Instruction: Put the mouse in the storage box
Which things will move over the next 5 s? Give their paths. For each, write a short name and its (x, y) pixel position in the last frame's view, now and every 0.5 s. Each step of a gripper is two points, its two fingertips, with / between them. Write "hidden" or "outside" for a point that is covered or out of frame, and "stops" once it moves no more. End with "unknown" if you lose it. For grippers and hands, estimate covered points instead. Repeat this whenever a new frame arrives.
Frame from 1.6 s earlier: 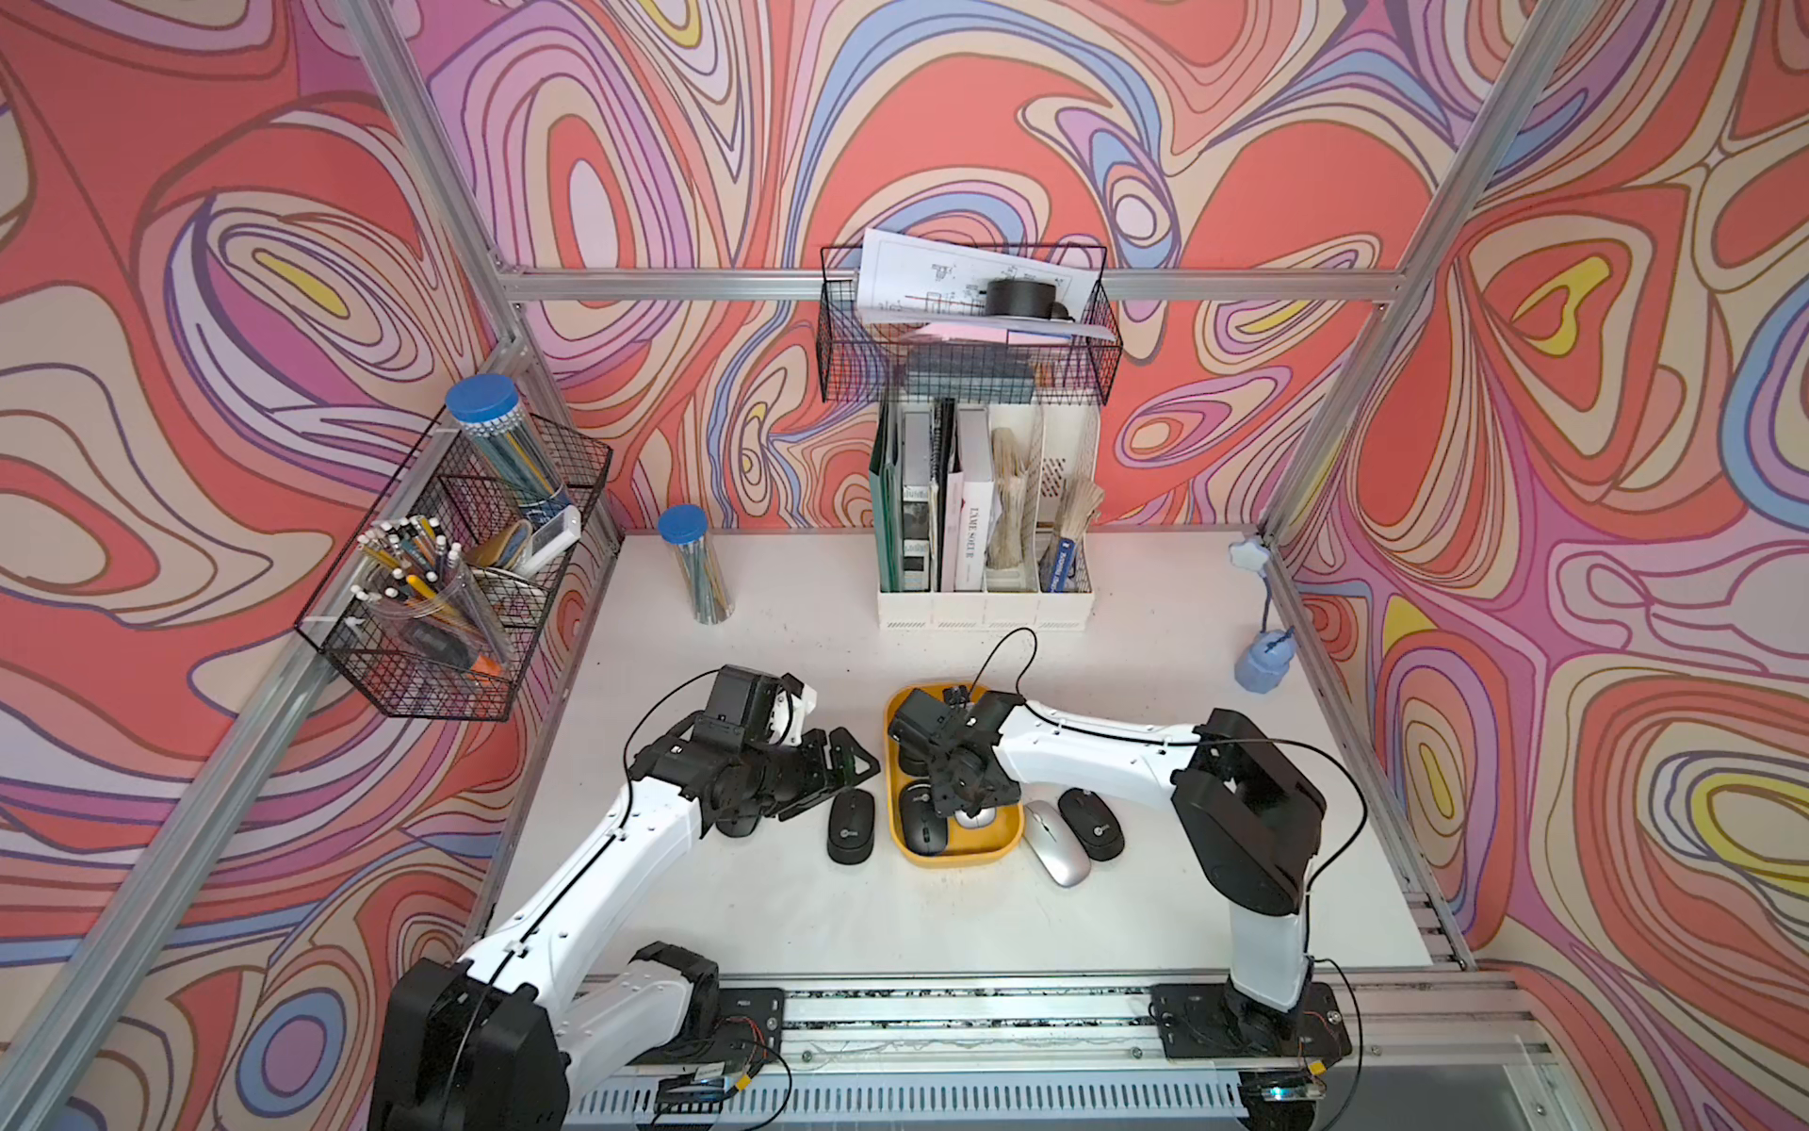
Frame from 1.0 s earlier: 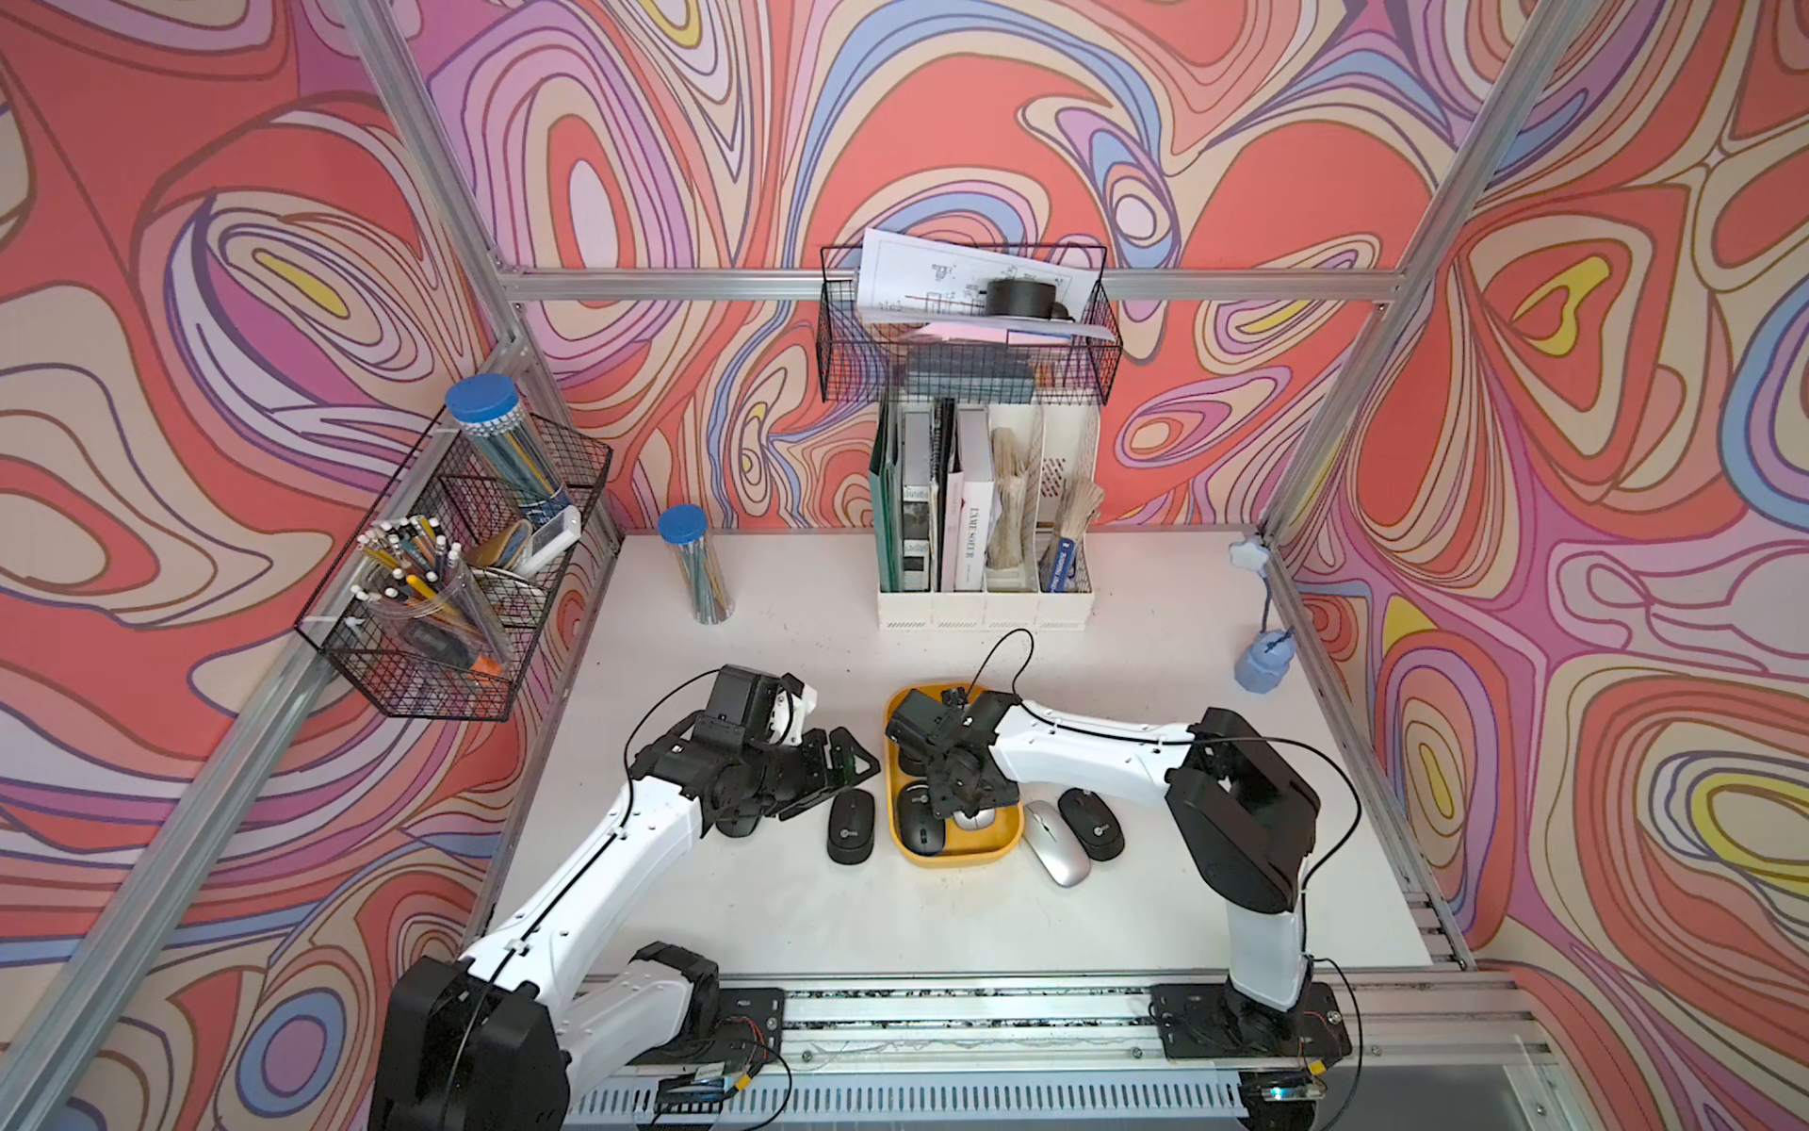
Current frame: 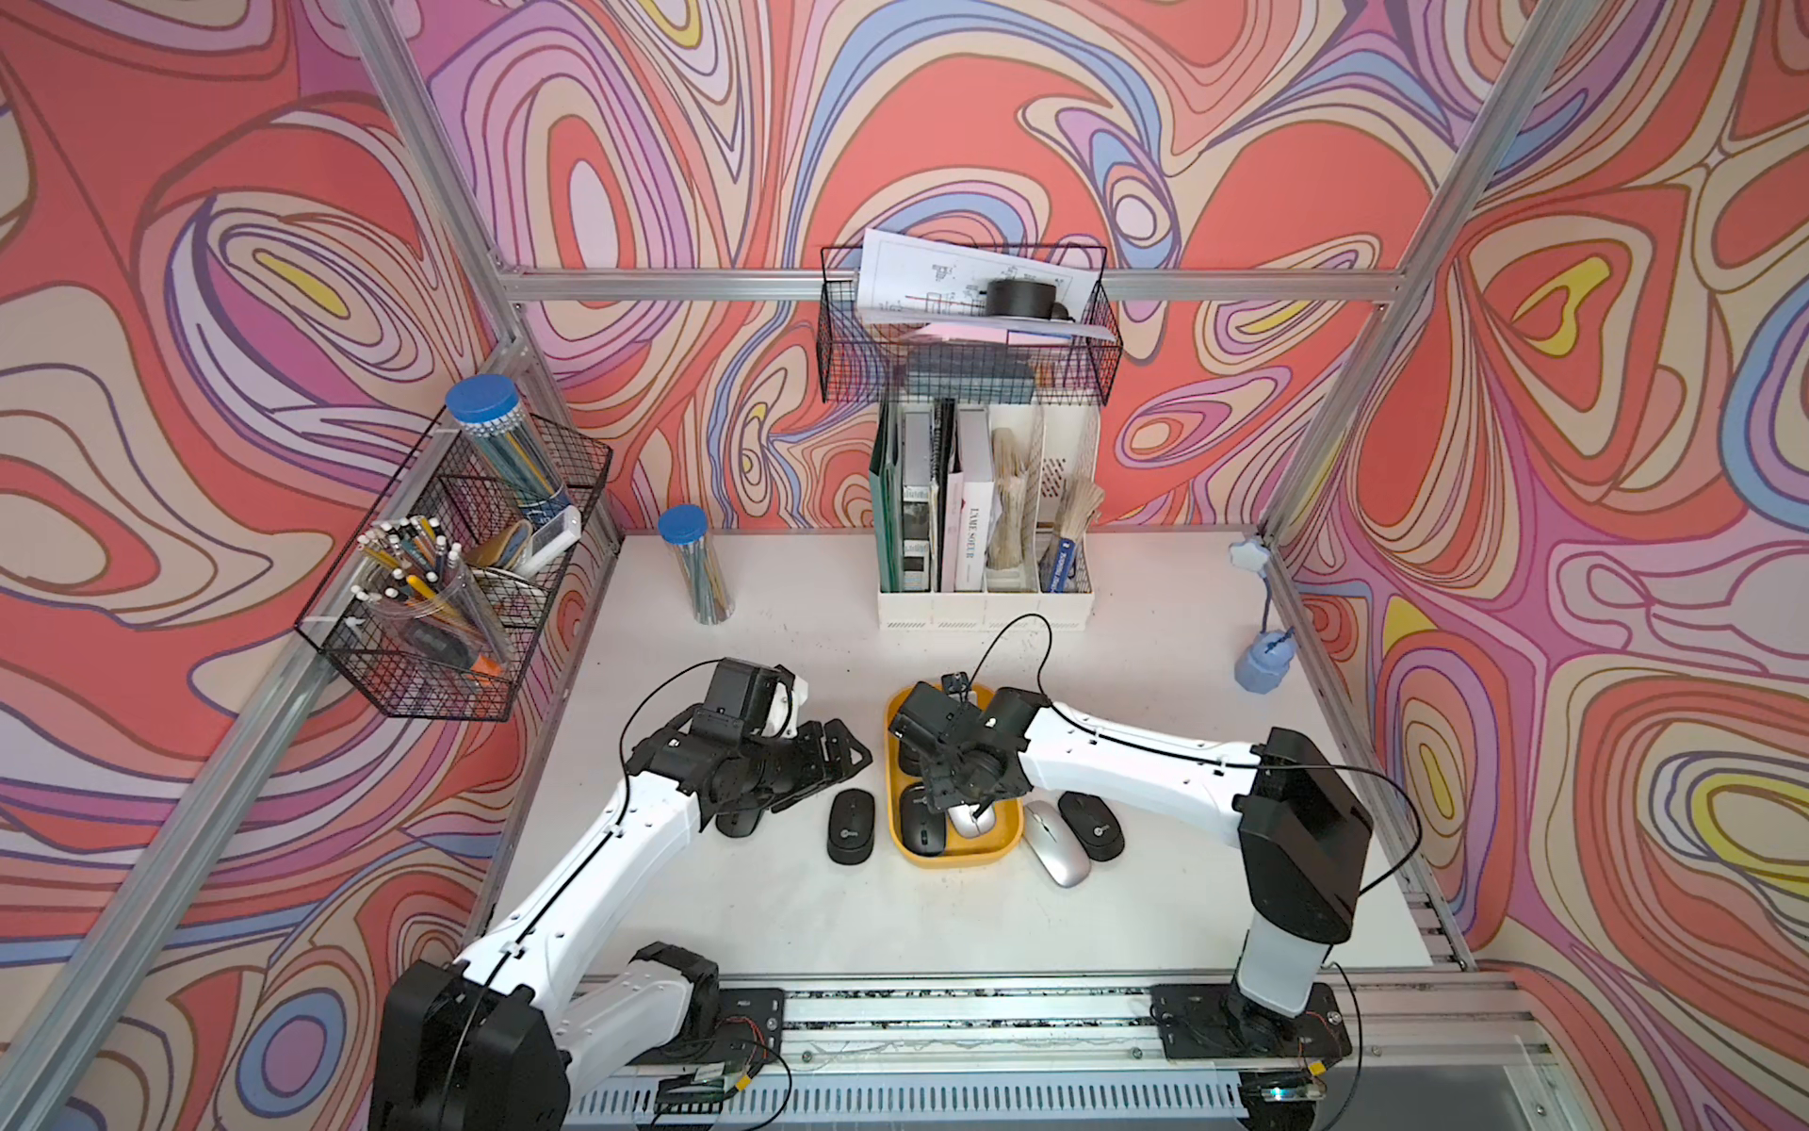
black mouse: (851, 826) (851, 826) (851, 826) (851, 826) (851, 826) (845, 828) (841, 819) (845, 783) (906, 750) (946, 737) (958, 735)
robot's left gripper: (824, 781)/(869, 758) (814, 810)/(870, 794) (815, 826)/(872, 816) (822, 825)/(880, 817) (827, 829)/(882, 829) (825, 831)/(871, 832) (818, 820)/(865, 820) (825, 780)/(873, 779) (891, 744)/(938, 746) (935, 734)/(979, 735) (943, 737)/(986, 738)
robot's right gripper: (939, 786)/(992, 776) (952, 779)/(1008, 771) (965, 782)/(1022, 773) (947, 805)/(1002, 794) (948, 805)/(1000, 794) (950, 804)/(1002, 793) (914, 830)/(957, 819) (933, 802)/(980, 792) (960, 789)/(1012, 780) (998, 772)/(1052, 767) (1025, 776)/(1081, 772)

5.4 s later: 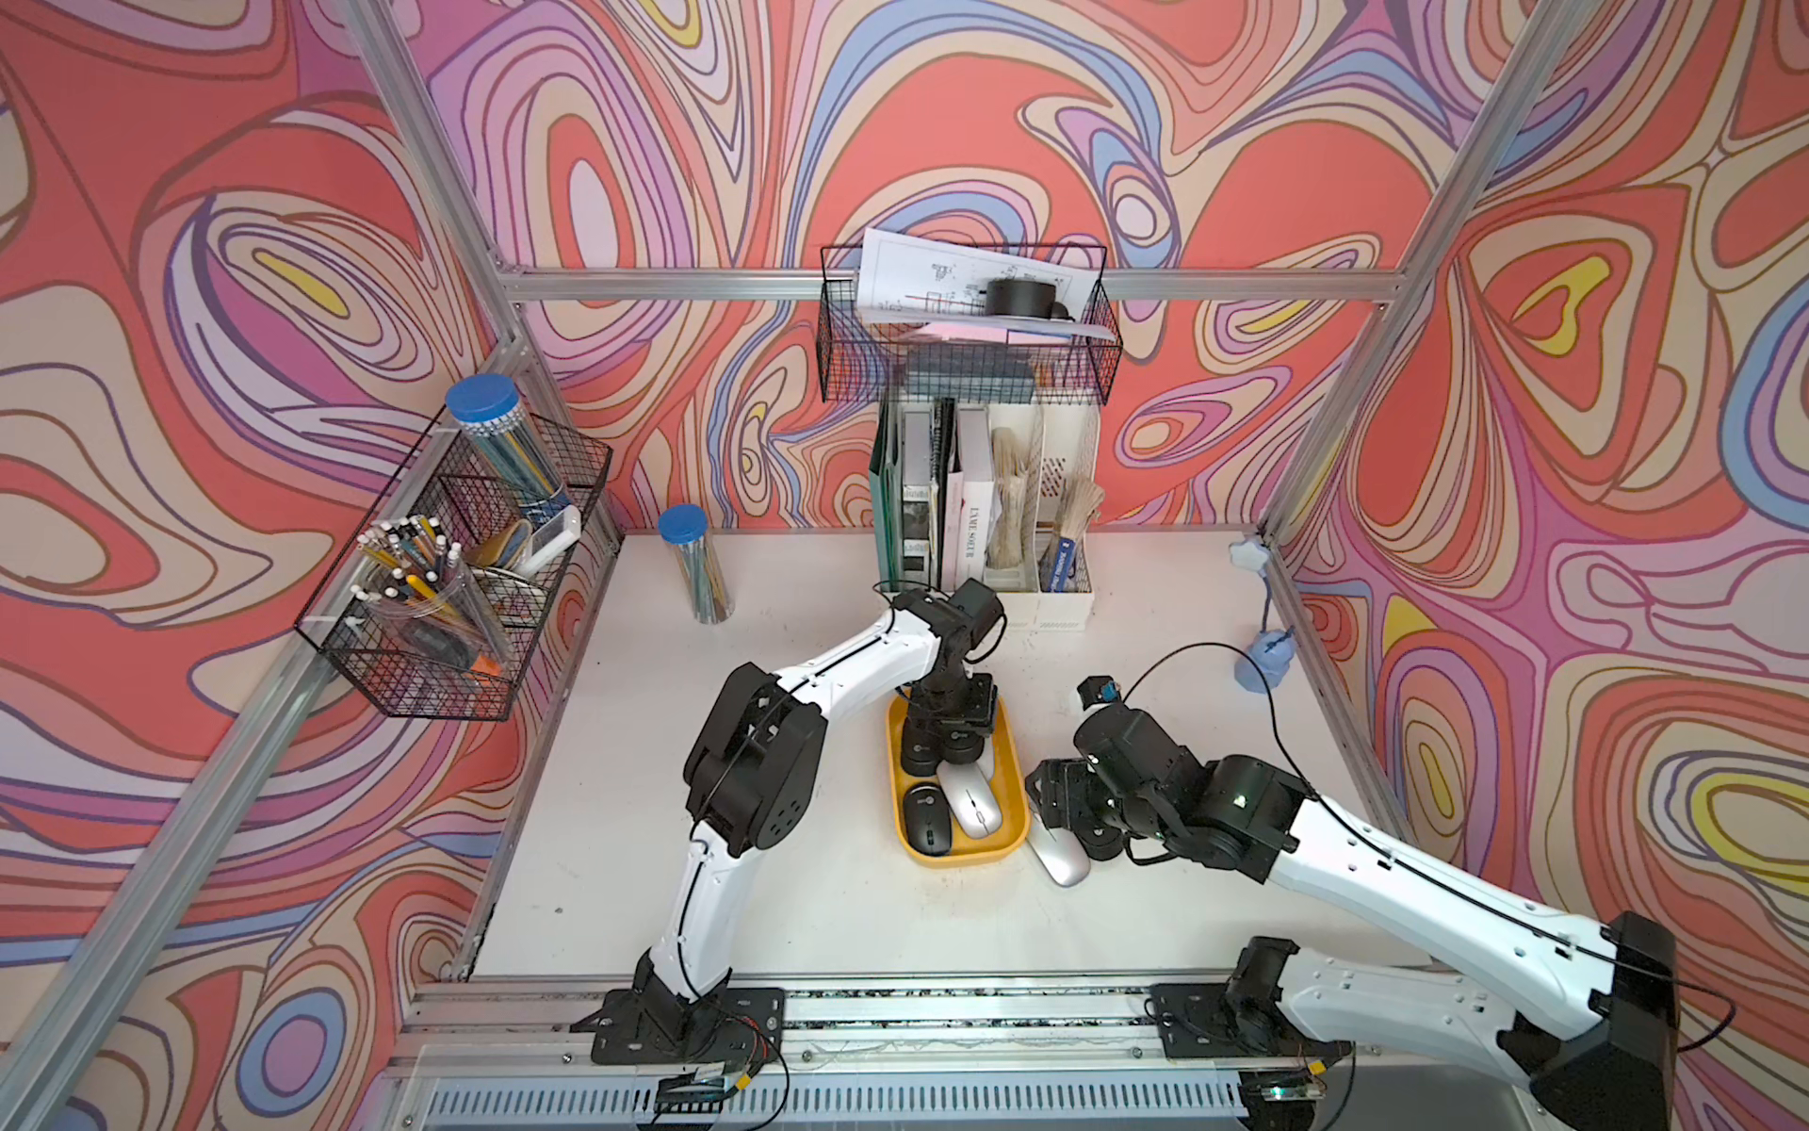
robot's left gripper: (945, 734)/(988, 735) (942, 734)/(985, 735) (935, 733)/(982, 734) (934, 731)/(982, 732) (918, 726)/(973, 728) (823, 727)/(885, 719) (755, 751)/(818, 726) (754, 756)/(813, 728) (762, 759)/(816, 733) (778, 754)/(823, 733) (786, 760)/(834, 745)
robot's right gripper: (1031, 783)/(1086, 779) (1027, 789)/(1083, 784) (1026, 787)/(1081, 782) (1013, 789)/(1067, 784) (983, 786)/(1035, 782) (977, 778)/(1028, 774) (975, 779)/(1026, 772) (979, 786)/(1030, 778) (984, 788)/(1034, 781) (960, 800)/(1006, 791) (888, 777)/(933, 765)

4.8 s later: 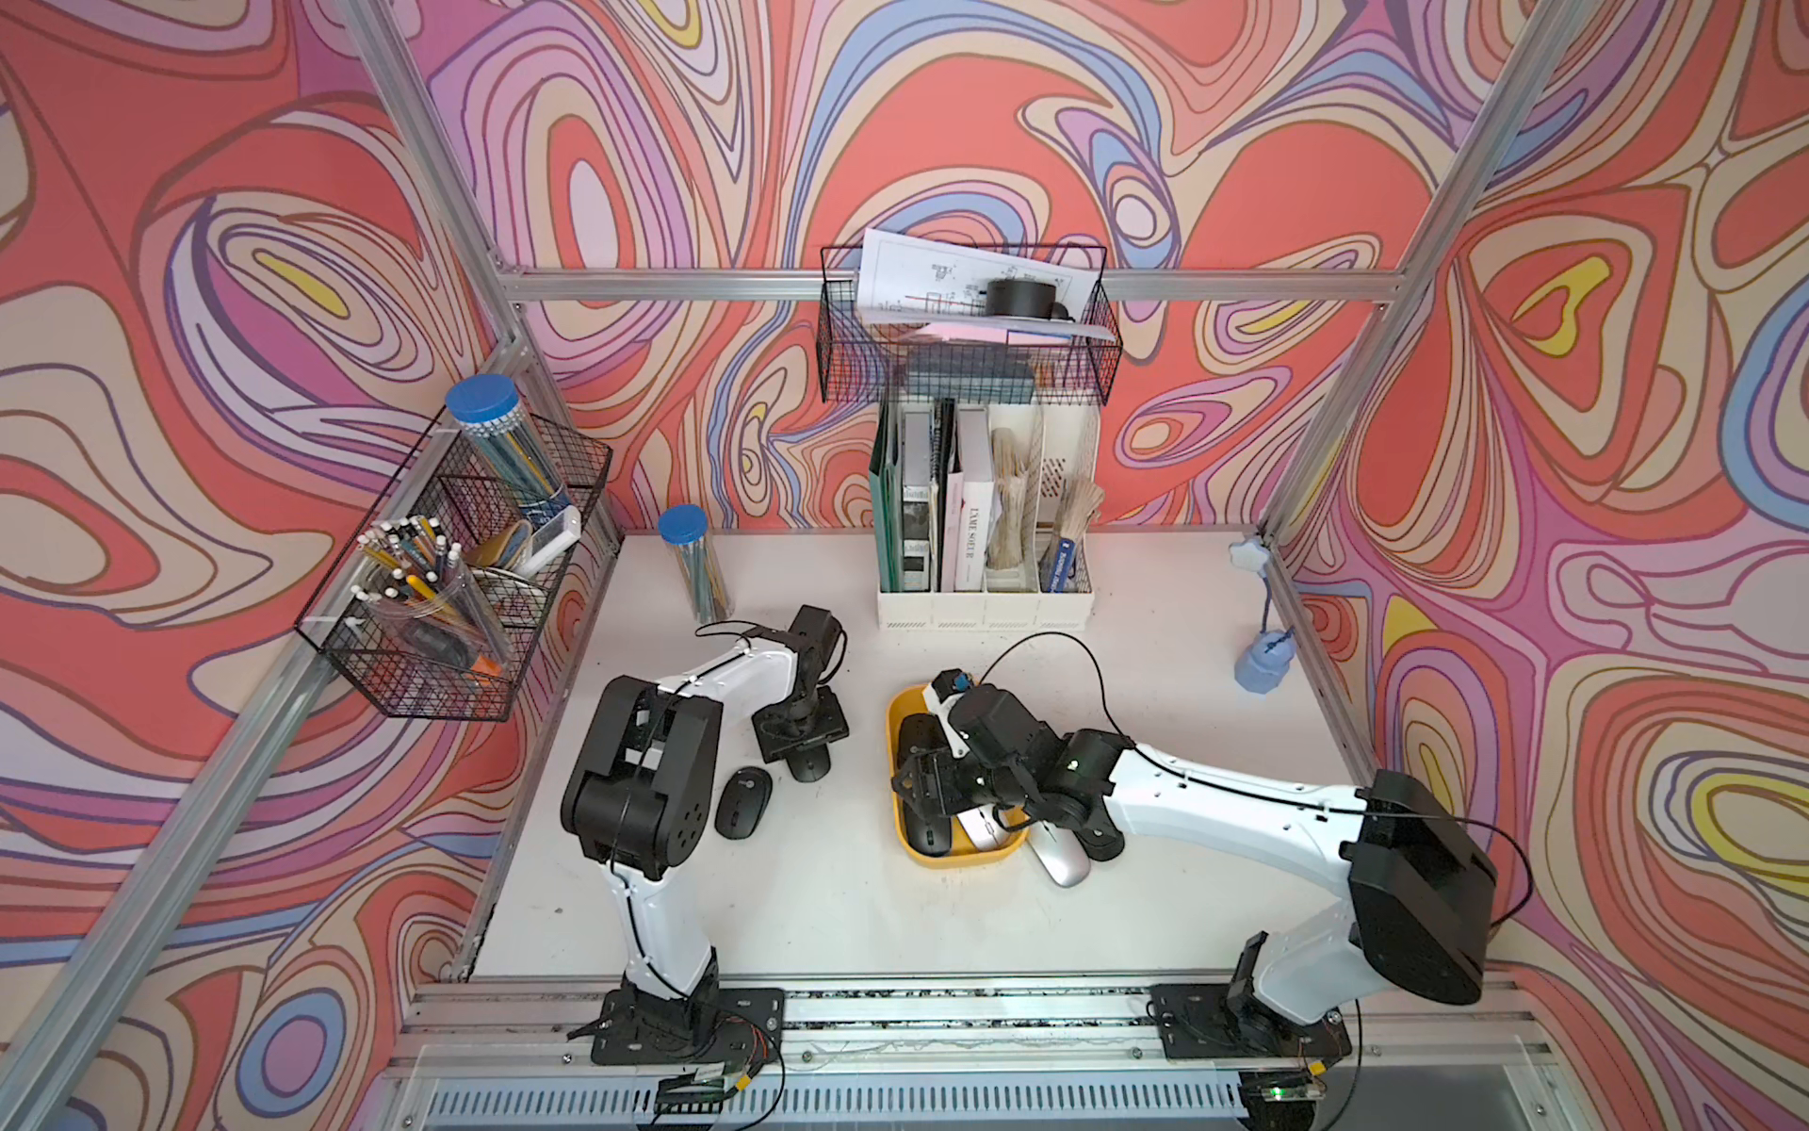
black mouse: (806, 749) (808, 749) (810, 749) (811, 749) (853, 751) (907, 744) stops
robot's left gripper: (785, 757)/(831, 740) (790, 759)/(830, 747) (790, 765)/(831, 753) (792, 756)/(835, 745) (829, 751)/(874, 746) (887, 737)/(932, 736) (910, 733)/(954, 732) stops
robot's right gripper: (897, 784)/(942, 772) (890, 780)/(935, 768) (883, 780)/(927, 769) (884, 775)/(928, 763) (918, 776)/(964, 763) (984, 773)/(1037, 762) (994, 780)/(1048, 768) (994, 781)/(1048, 769) (974, 791)/(1027, 778) stops

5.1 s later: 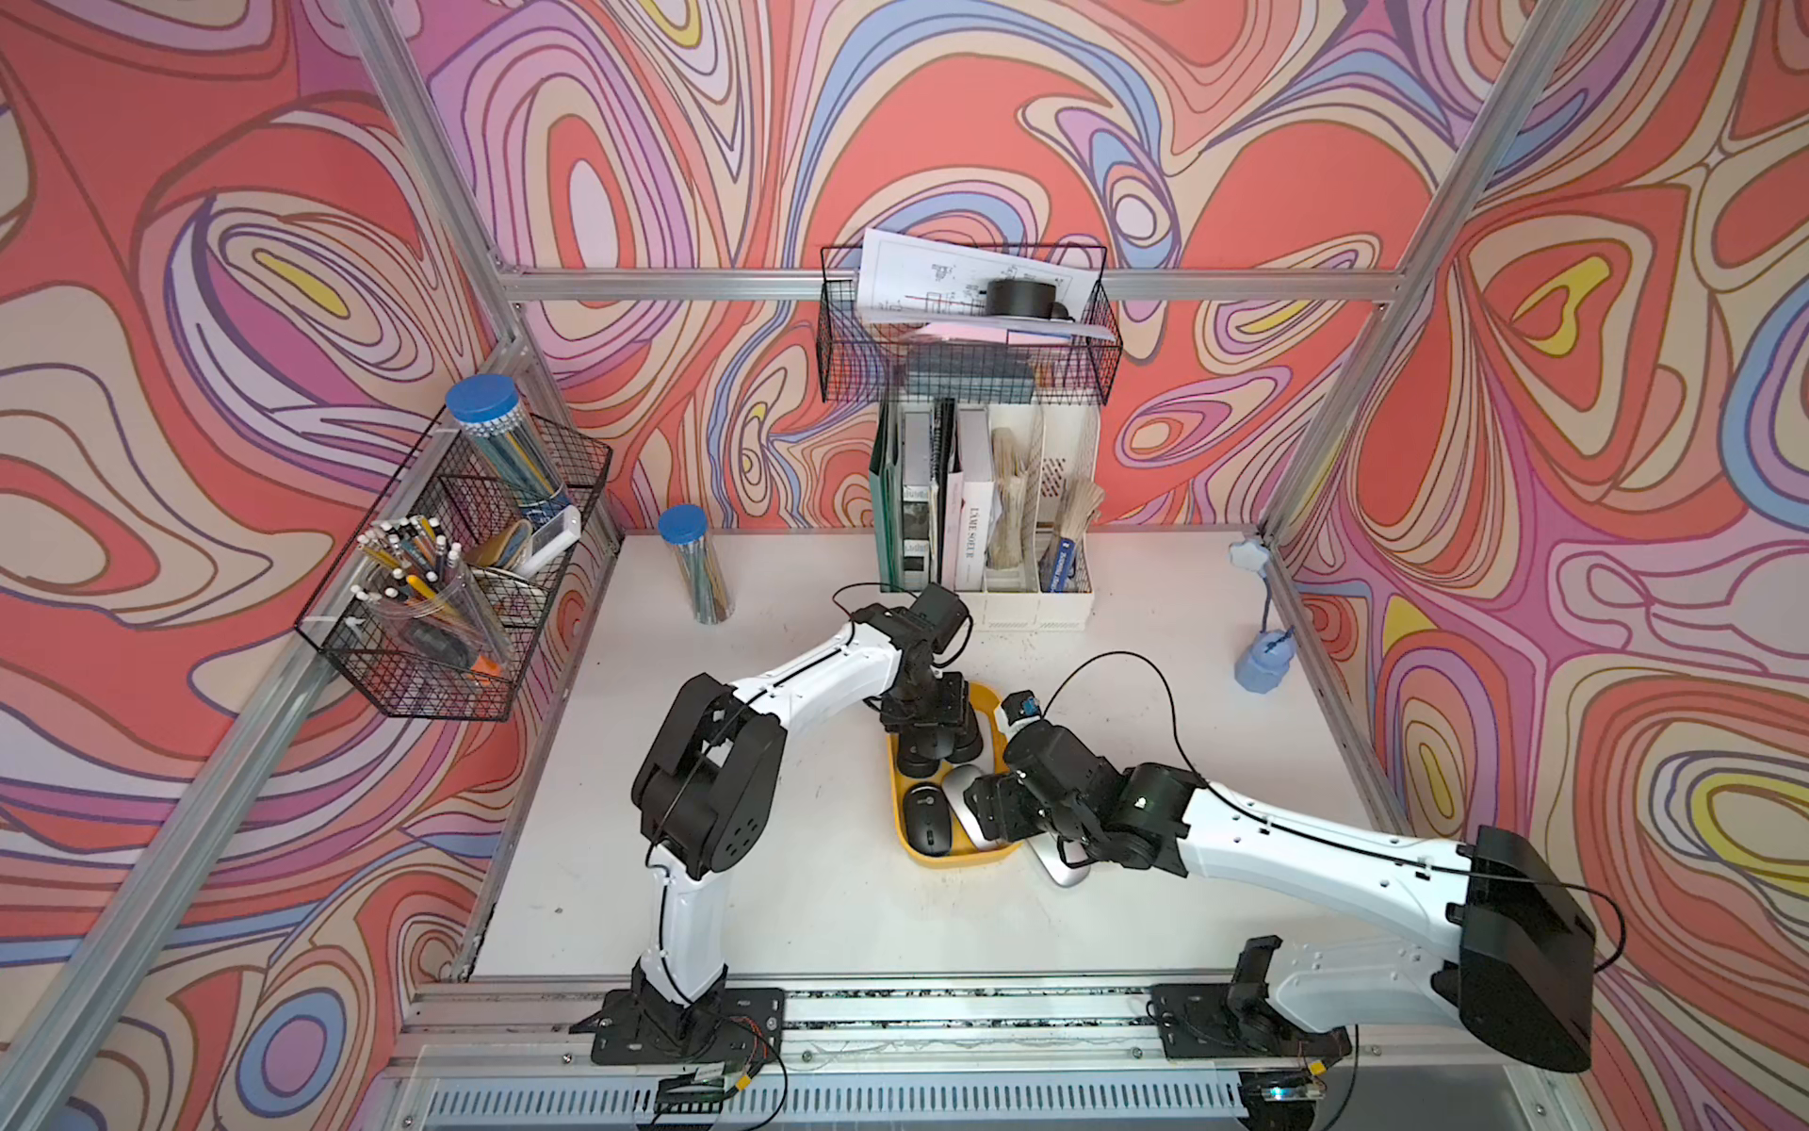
robot's left gripper: (921, 729)/(963, 727) (916, 728)/(962, 727) (908, 729)/(955, 728) (907, 726)/(955, 725) (893, 722)/(944, 720) (882, 739)/(934, 737) (887, 760)/(937, 756) (889, 760)/(939, 756) stops
robot's right gripper: (968, 797)/(1021, 784) (968, 798)/(1020, 785) (967, 799)/(1019, 786) (969, 800)/(1021, 787) (1010, 775)/(1068, 771) (1079, 788)/(1140, 796) (1074, 818)/(1134, 824) (1073, 820)/(1132, 825) (1084, 806)/(1143, 816) (1078, 803)/(1137, 815) (1079, 821)/(1138, 832)

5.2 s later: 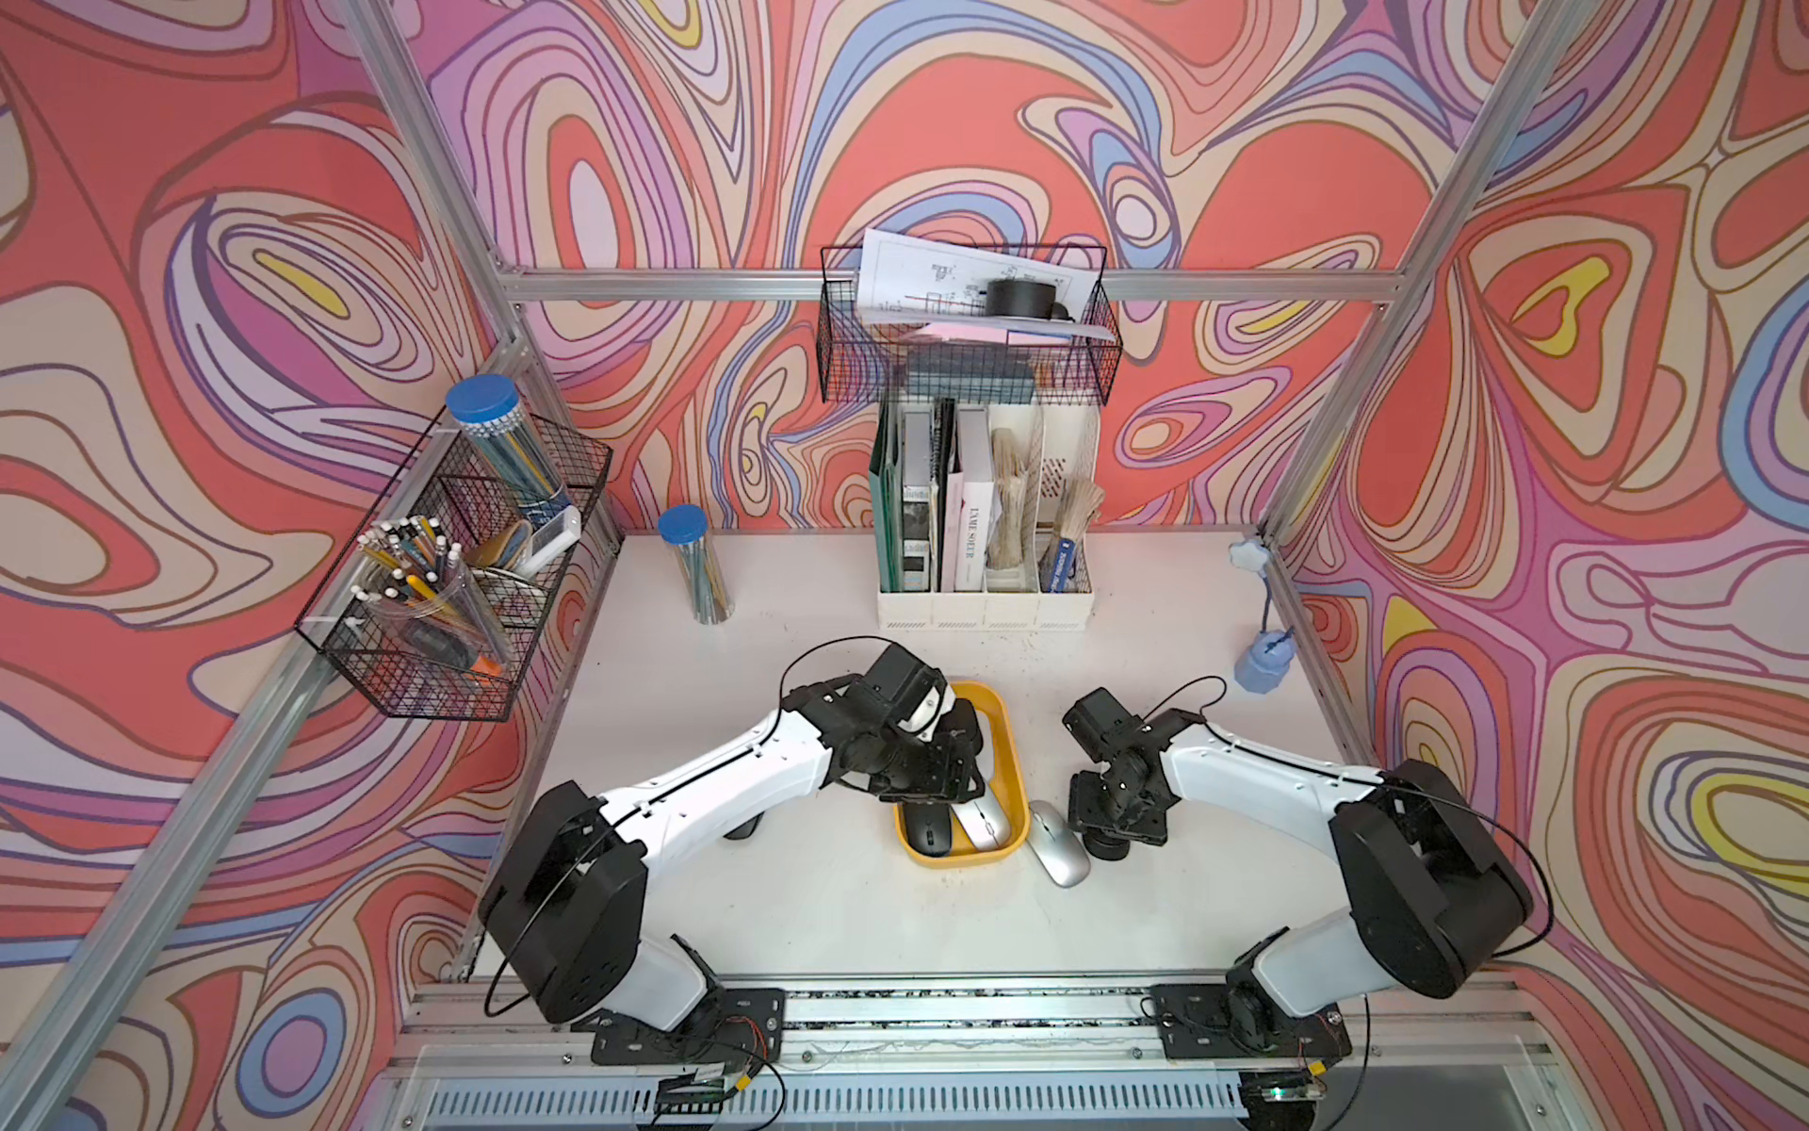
black mouse: (1102, 826) (1102, 823) (1102, 800) (1042, 785) (978, 800) (949, 807) stops
robot's left gripper: (936, 791)/(983, 791) (985, 827)/(1028, 826) (989, 820)/(1032, 818) (938, 778)/(979, 769) (865, 784)/(902, 763) (847, 778)/(885, 758) (847, 795)/(885, 774) stops
robot's right gripper: (1078, 824)/(1131, 833) (1081, 821)/(1126, 829) (1082, 795)/(1128, 804) (1031, 779)/(1078, 781) (938, 802)/(983, 796) (915, 802)/(960, 797) (912, 805)/(956, 800) (908, 807)/(953, 802) (904, 805)/(952, 800) (903, 779)/(953, 774) (966, 778)/(1025, 770)

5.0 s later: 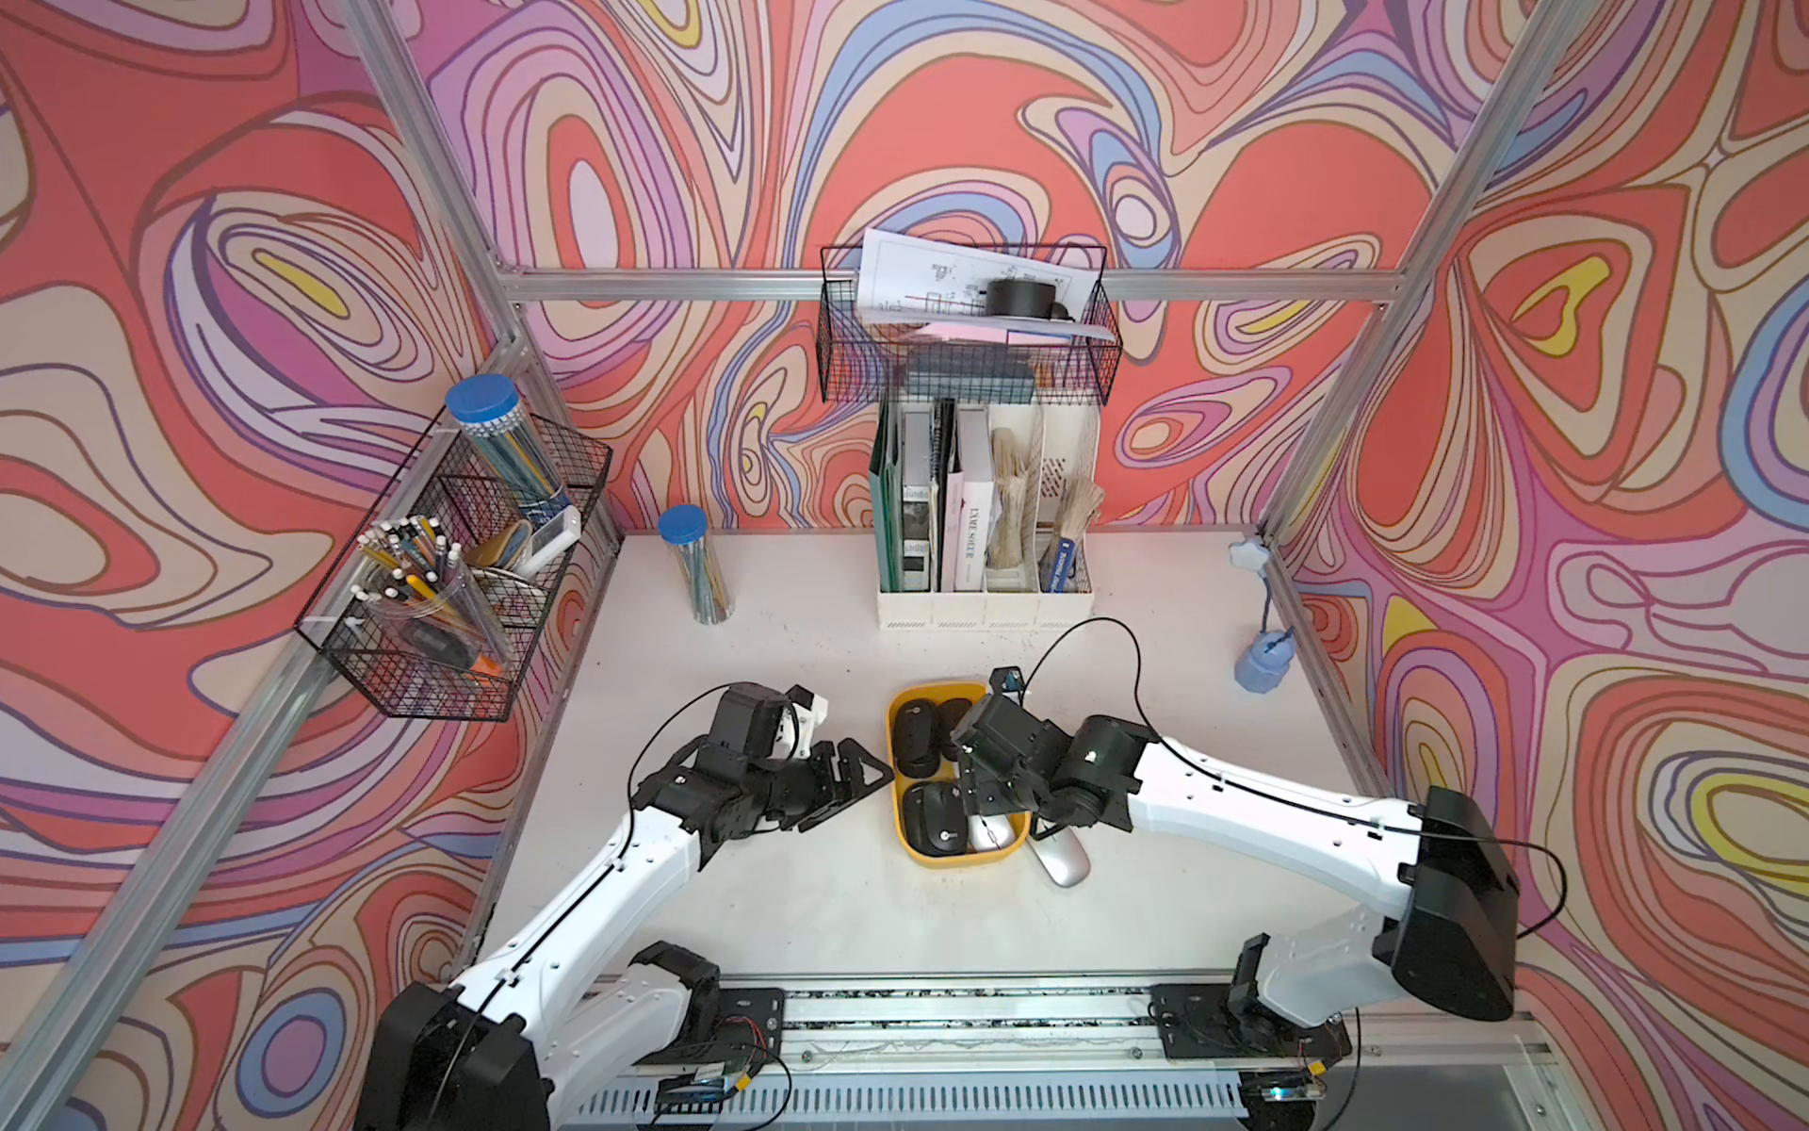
silver mouse: (1054, 843) (1054, 843) hidden (1057, 843) (1064, 843) (1075, 843) (1083, 840) (1083, 840) (1080, 837) (1052, 818) (998, 796)
robot's left gripper: (855, 797)/(891, 776) (890, 818)/(929, 803) (900, 815)/(939, 802) (899, 814)/(939, 801) (900, 813)/(940, 800) (900, 813)/(940, 800) (900, 812)/(940, 799) (931, 822)/(972, 816) (947, 830)/(989, 829) (921, 809)/(967, 809) (853, 761)/(896, 744)
robot's right gripper: (966, 778)/(1025, 770) (1027, 849)/(1092, 837) (1023, 868)/(1090, 855) (1028, 861)/(1092, 852) (1031, 861)/(1081, 858) (1056, 856)/(1116, 859) (1058, 832)/(1116, 834) (1051, 836)/(1105, 837) (1056, 833)/(1100, 835) (1051, 807)/(1096, 809) (946, 768)/(989, 760)

